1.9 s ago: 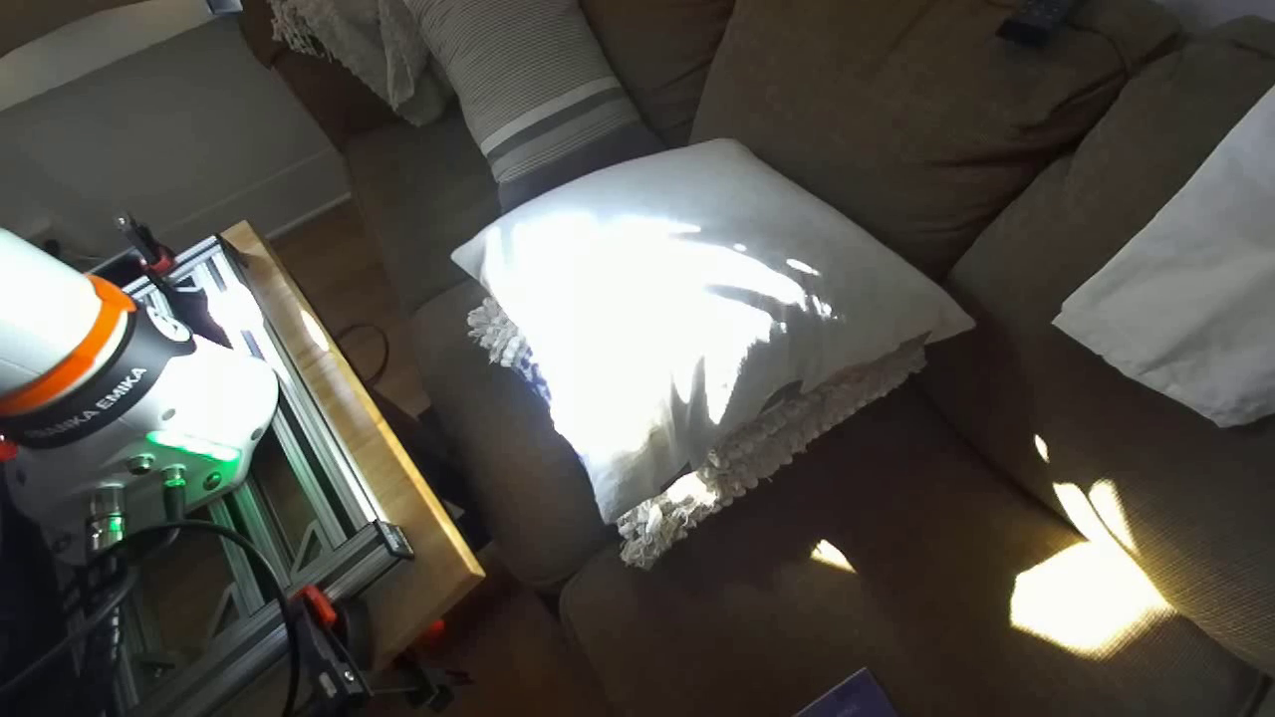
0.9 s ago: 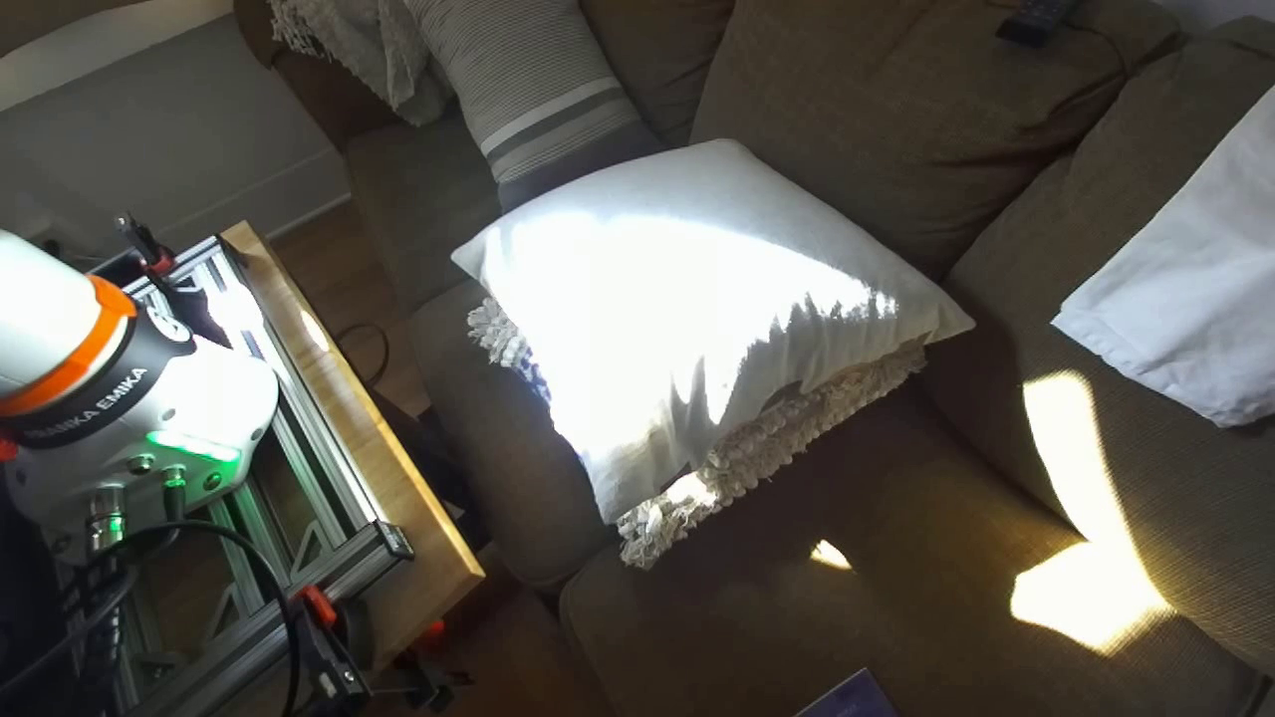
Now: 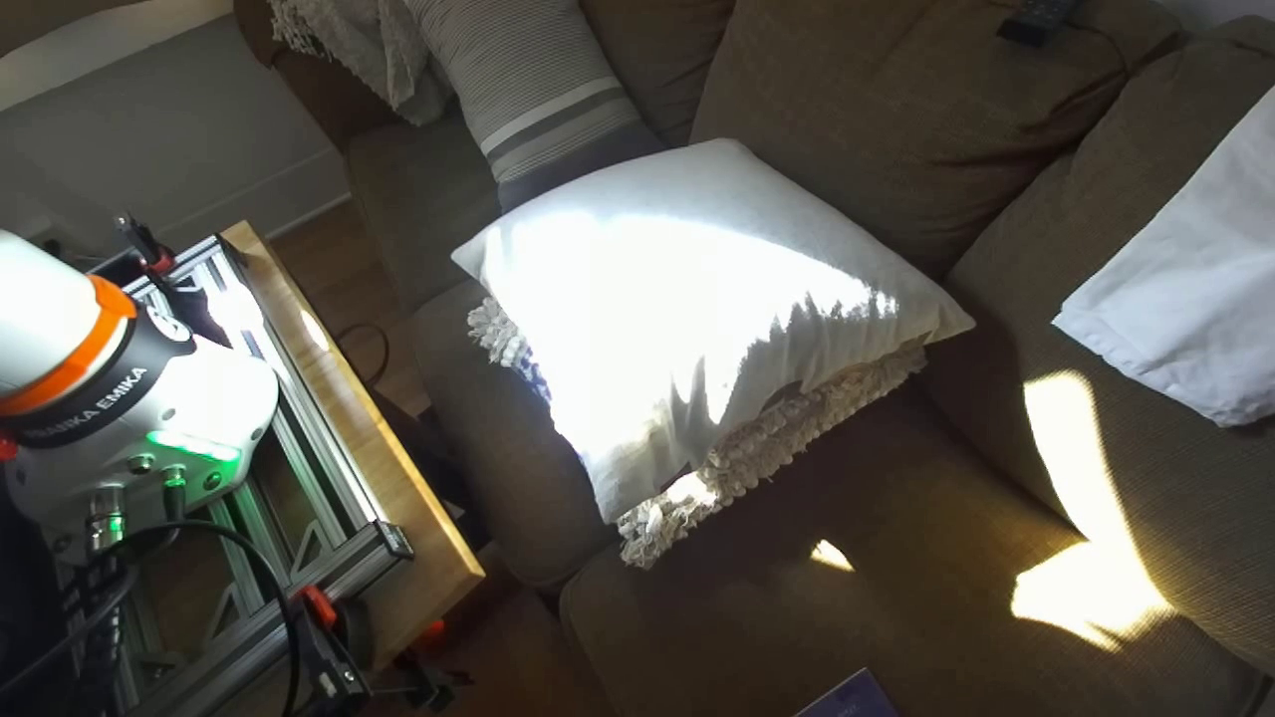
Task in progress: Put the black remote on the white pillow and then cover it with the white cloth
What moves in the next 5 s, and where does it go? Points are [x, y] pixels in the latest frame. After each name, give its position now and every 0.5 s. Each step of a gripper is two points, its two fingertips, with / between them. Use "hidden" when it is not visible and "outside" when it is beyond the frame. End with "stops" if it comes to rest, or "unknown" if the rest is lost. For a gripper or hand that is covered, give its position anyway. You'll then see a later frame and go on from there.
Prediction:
black remote: [1042, 14] [1042, 14] [1042, 14] [1042, 14] [1042, 14] [1042, 14] [1042, 14] [1042, 14] [1041, 12] [1035, 6] [1016, 0]

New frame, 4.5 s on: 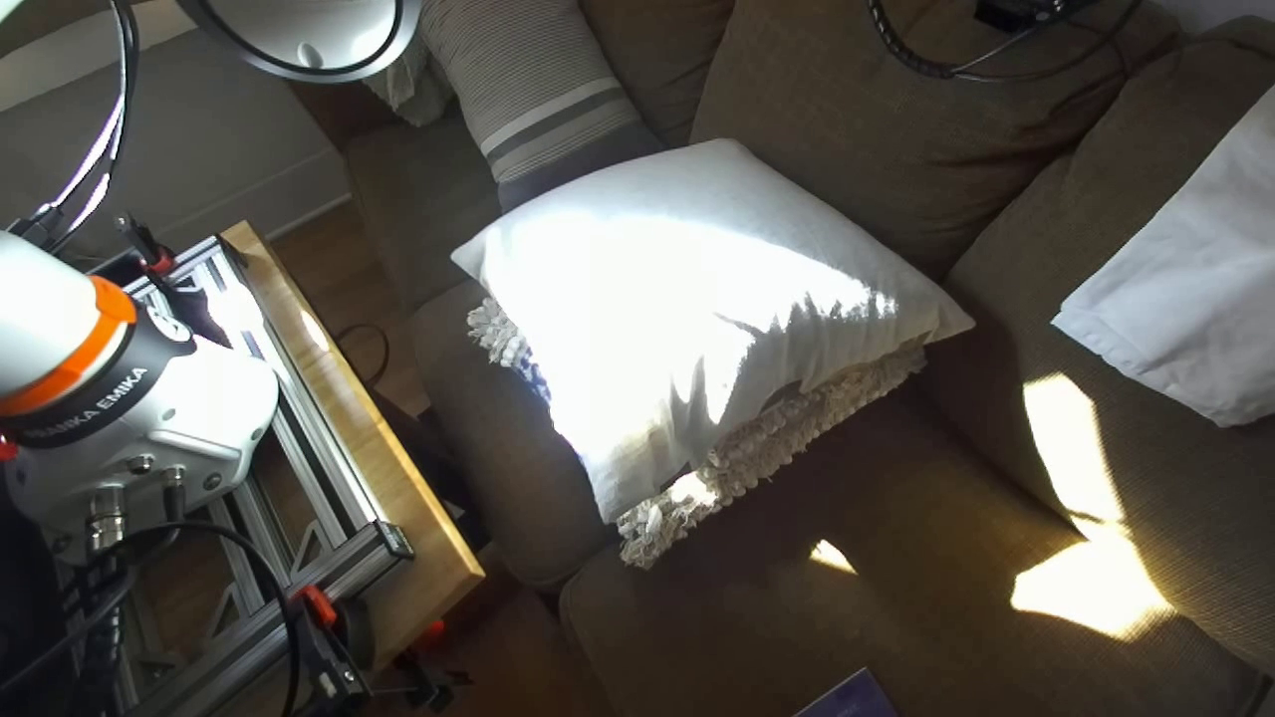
black remote: [1036, 6] [1017, 0] [998, 1] [976, 3] [847, 68] [749, 161] [724, 191] stops
black robot gripper: [1018, 0]/[1054, 12] outside outside [930, 17]/[938, 32] [815, 45]/[852, 63] [696, 82]/[736, 106] [716, 90]/[767, 120] [804, 85]/[875, 119] [892, 80]/[982, 118] [949, 125]/[1039, 173] [963, 140]/[1052, 188]

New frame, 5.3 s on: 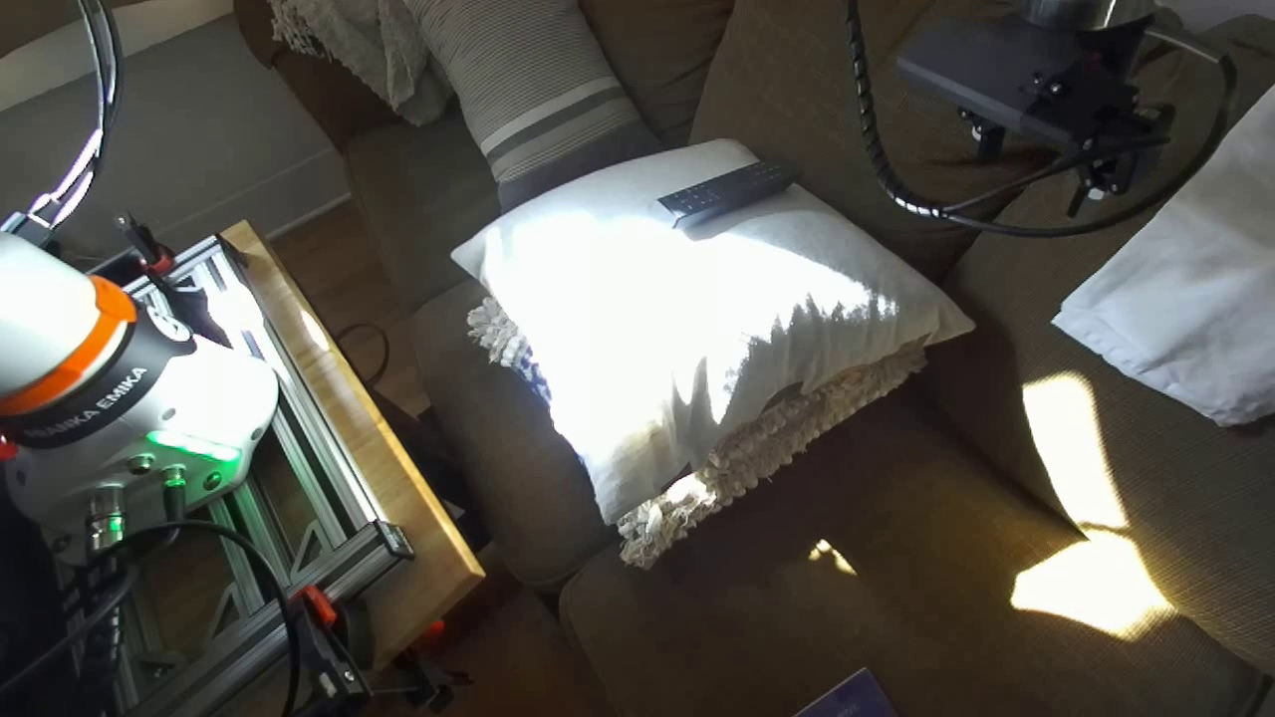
white cloth: [1219, 267] [1219, 267] [1219, 267] [1219, 267] [1219, 267] [1216, 251] [1213, 233] [1188, 191] [1137, 124] [1071, 106] [998, 117]
black robot gripper: [984, 165]/[1072, 213] [1014, 233]/[1105, 288] [1029, 273]/[1117, 328] [1036, 281]/[1116, 329] [1066, 284]/[1102, 309] [1079, 258]/[1104, 277] [1090, 227]/[1109, 243] [1064, 174]/[1078, 187] [996, 95]/[1007, 105] [916, 64]/[926, 73] [844, 63]/[856, 71]

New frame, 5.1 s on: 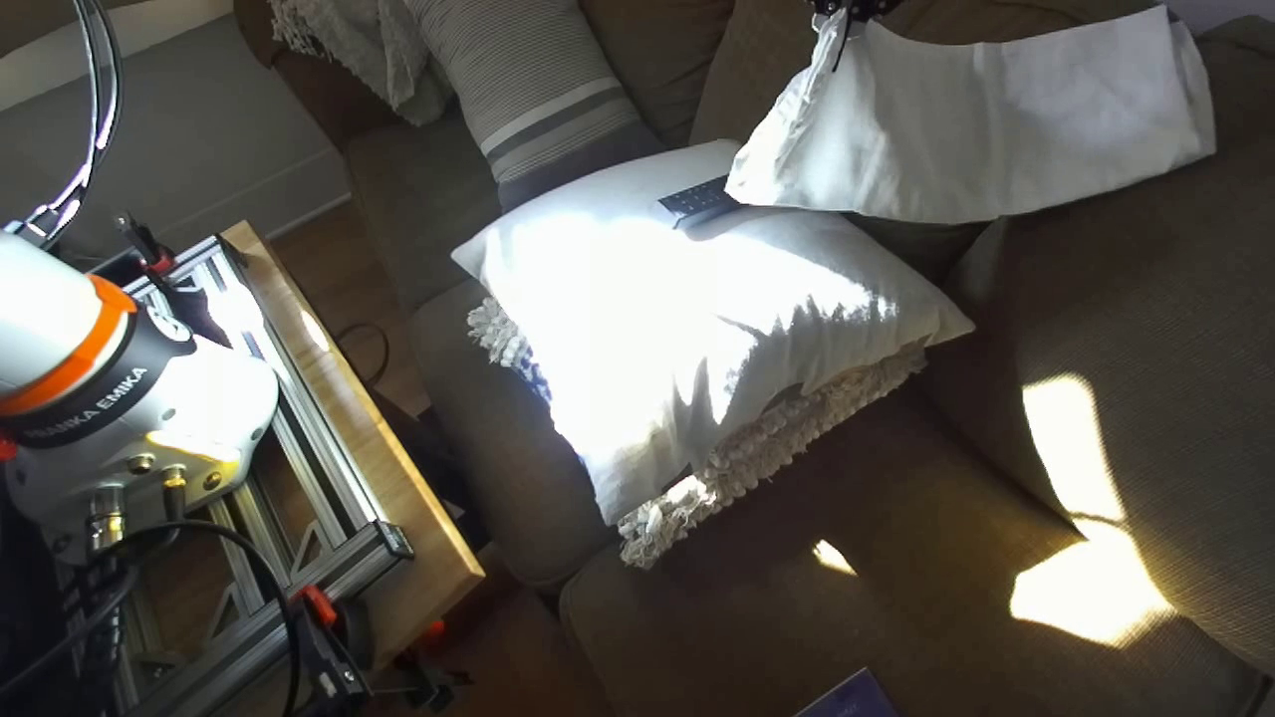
white cloth: [978, 121] [896, 132] [825, 135] [848, 100] [870, 70] [879, 73] [872, 81] [852, 95] [849, 97] [855, 109] [863, 123]
black robot gripper: [827, 64]/[839, 72] [811, 43]/[822, 51] [795, 6]/[805, 12] outside outside outside outside outside outside outside outside

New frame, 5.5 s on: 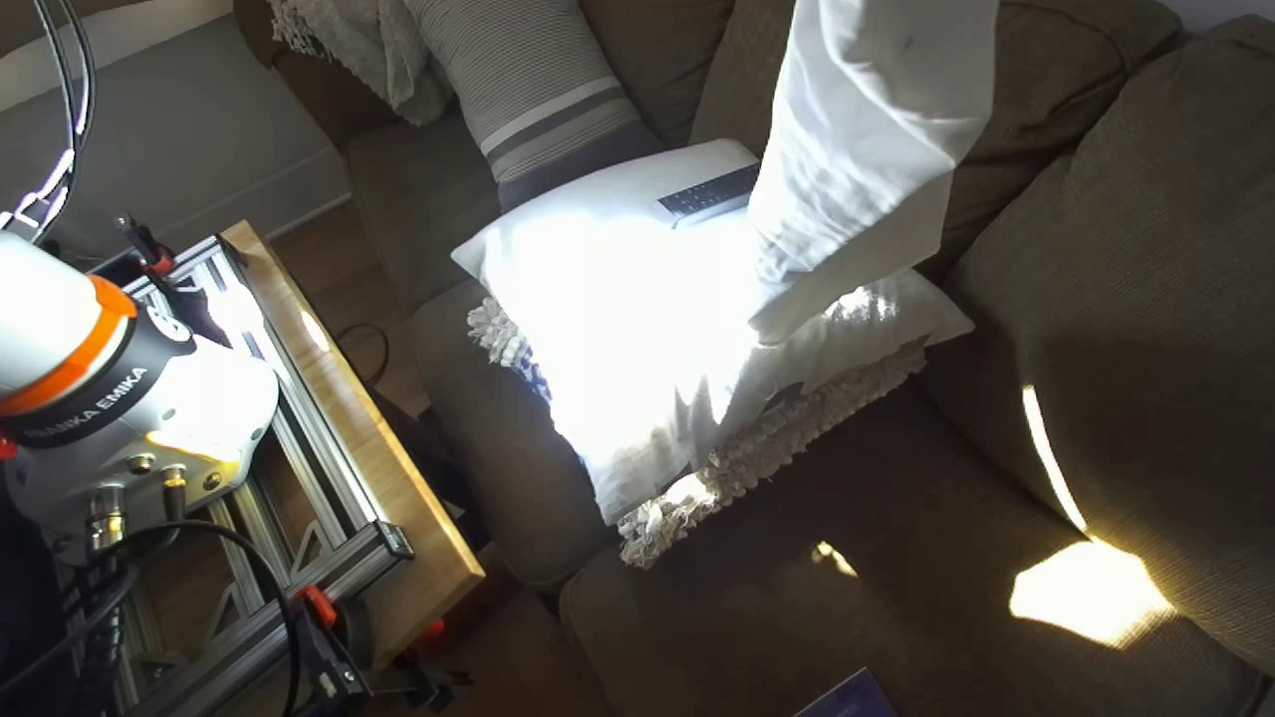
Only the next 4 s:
white cloth: [871, 135] [813, 173] [740, 195] [705, 198] [695, 187] [708, 186] [728, 227] [733, 243] [733, 243]

